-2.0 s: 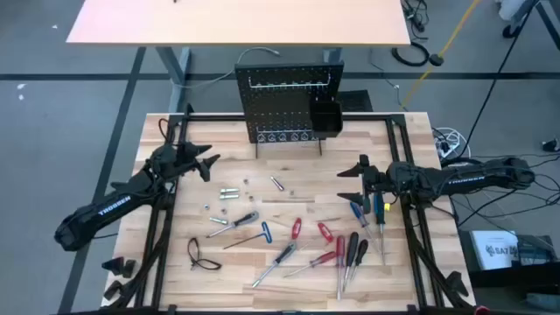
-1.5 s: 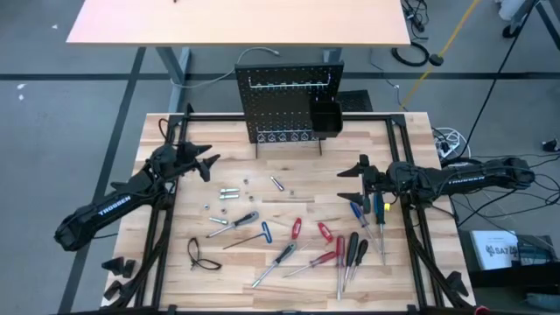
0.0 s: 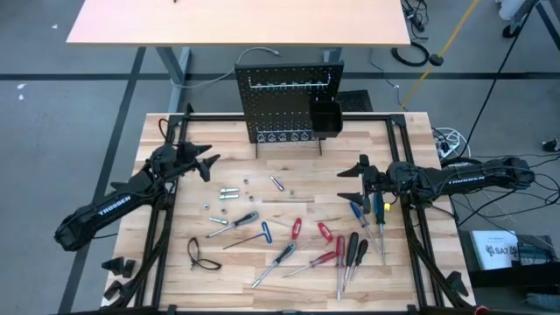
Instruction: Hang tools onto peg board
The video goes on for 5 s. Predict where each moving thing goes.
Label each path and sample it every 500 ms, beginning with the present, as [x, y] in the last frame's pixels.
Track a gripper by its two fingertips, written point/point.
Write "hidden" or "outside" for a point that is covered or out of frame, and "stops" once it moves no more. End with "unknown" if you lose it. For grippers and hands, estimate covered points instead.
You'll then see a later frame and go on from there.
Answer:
robot's left gripper: [213, 148]/[220, 156] [213, 148]/[220, 156] [213, 148]/[220, 156] [213, 148]/[220, 156] [214, 150]/[220, 152] [217, 147]/[220, 150] [211, 137]/[217, 146] [234, 156]/[238, 169] [242, 164]/[248, 175] [241, 169]/[247, 179] [241, 170]/[247, 180]
robot's right gripper: [337, 194]/[336, 176] [337, 194]/[336, 176] [337, 182]/[338, 163] [318, 162]/[322, 147] [311, 159]/[314, 145] [314, 193]/[316, 181] [334, 218]/[344, 209] [341, 249]/[358, 247] [358, 259]/[376, 257] [358, 263]/[373, 261] [356, 257]/[368, 256]

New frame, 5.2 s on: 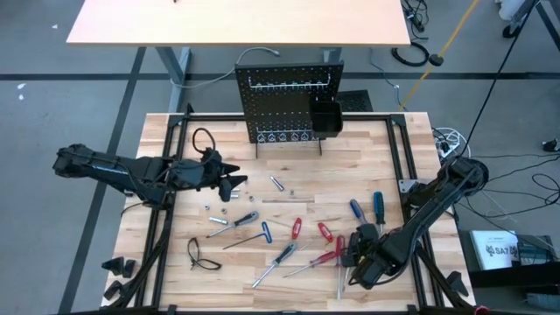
short black screwdriver: [359, 258] [357, 257] [355, 256] [353, 254] [345, 236] [322, 204] [297, 194] [283, 194] [282, 192] stops
slim red screwdriver: [313, 263] [312, 264] [310, 265] [307, 266] [302, 267] stops
robot's left gripper: [241, 168]/[247, 177] [241, 171]/[248, 179] [241, 172]/[247, 181] [241, 173]/[247, 182] [241, 174]/[247, 184] [266, 186]/[264, 196] [279, 185]/[279, 196] [281, 184]/[283, 195] [282, 183]/[282, 188] [278, 183]/[278, 189] [277, 187]/[276, 195]
robot's right gripper: [355, 256]/[366, 254] [355, 264]/[367, 263] [353, 261]/[363, 261] [360, 263]/[361, 263] [347, 248]/[348, 247] [317, 214]/[318, 213] [293, 202]/[293, 201] [284, 204]/[284, 203] [284, 202]/[284, 201] [288, 205]/[291, 196] [282, 203]/[284, 190]

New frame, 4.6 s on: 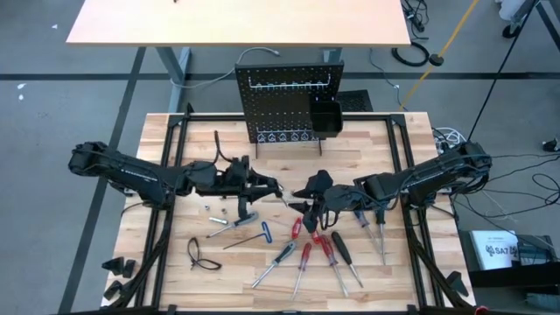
short black screwdriver: [279, 192] [278, 192] [277, 192] [279, 191] [291, 188] [319, 183] [346, 176] [338, 175] [309, 172] [295, 158] [295, 143]
robot's left gripper: [276, 183]/[276, 190] [277, 187]/[276, 195] [277, 185]/[277, 193] [277, 185]/[277, 192] [271, 178]/[273, 196] [252, 164]/[258, 182] [256, 169]/[263, 184] [255, 164]/[264, 178] [254, 159]/[263, 172] [248, 152]/[259, 165] [246, 151]/[257, 164]
robot's right gripper: [289, 204]/[293, 195] [281, 203]/[284, 189] [274, 200]/[277, 186] [274, 195]/[275, 191] [282, 190]/[282, 186] [319, 187]/[321, 184] [355, 168]/[356, 167] [332, 176]/[334, 173] [303, 173]/[305, 171] [296, 153]/[298, 151] [299, 138]/[301, 137]

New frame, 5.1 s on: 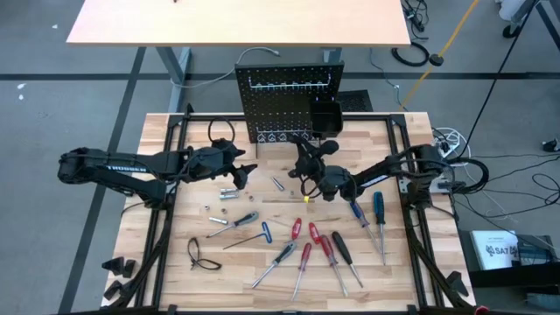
short black screwdriver: [296, 140] [298, 141] [298, 134] [296, 134] [296, 135] [295, 138] [284, 151] [276, 167] [275, 172] stops
robot's left gripper: [246, 152]/[257, 165] [243, 155]/[254, 168] [241, 158]/[252, 171] [240, 160]/[250, 174] [236, 161]/[246, 175] [235, 159]/[246, 173] [245, 162]/[254, 176] [260, 154]/[266, 173] [267, 166]/[269, 188] [273, 169]/[274, 190] [276, 172]/[277, 185]
robot's right gripper: [298, 140]/[300, 138] [300, 141]/[302, 139] [295, 130]/[297, 129] [292, 131]/[294, 129] [291, 132]/[293, 130] [289, 134]/[291, 132] [283, 146]/[285, 144] [275, 168]/[276, 165] [276, 174]/[277, 171] stops

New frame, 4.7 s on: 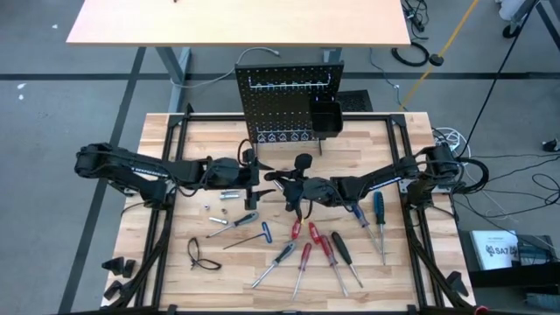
short black screwdriver: [275, 175] [275, 175] [275, 176] [275, 176] [275, 175] [264, 163] [273, 139] [288, 133] [301, 134] stops
robot's left gripper: [274, 170]/[275, 189] [276, 173]/[277, 182] [276, 172]/[277, 182] [276, 173]/[277, 180] [276, 172]/[277, 180] [259, 154]/[262, 160] [269, 127]/[272, 131] [291, 131]/[293, 137] [298, 129]/[300, 135] [298, 129]/[300, 136] [303, 129]/[305, 136]
robot's right gripper: [276, 175]/[276, 173] [276, 176]/[277, 173] [276, 175]/[276, 172] [276, 174]/[277, 171] [277, 177]/[279, 169] [308, 177]/[314, 167] [331, 170]/[339, 164] [333, 163]/[341, 157] [333, 165]/[341, 159] stops

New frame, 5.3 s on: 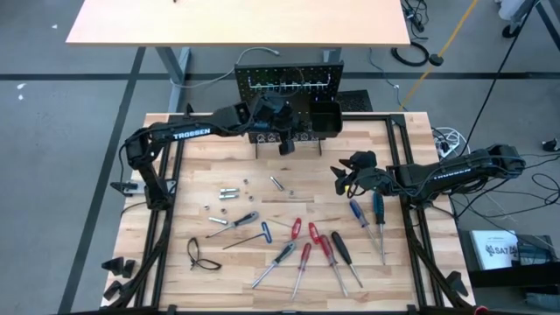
robot's left gripper: [302, 124]/[303, 130] [309, 127]/[310, 134] [306, 129]/[307, 136] [306, 128]/[307, 135] [308, 130]/[308, 136] [307, 131]/[307, 138] [308, 129]/[308, 136] [306, 130]/[306, 137] [308, 131]/[308, 138] [311, 121]/[311, 135] [306, 128]/[305, 143]

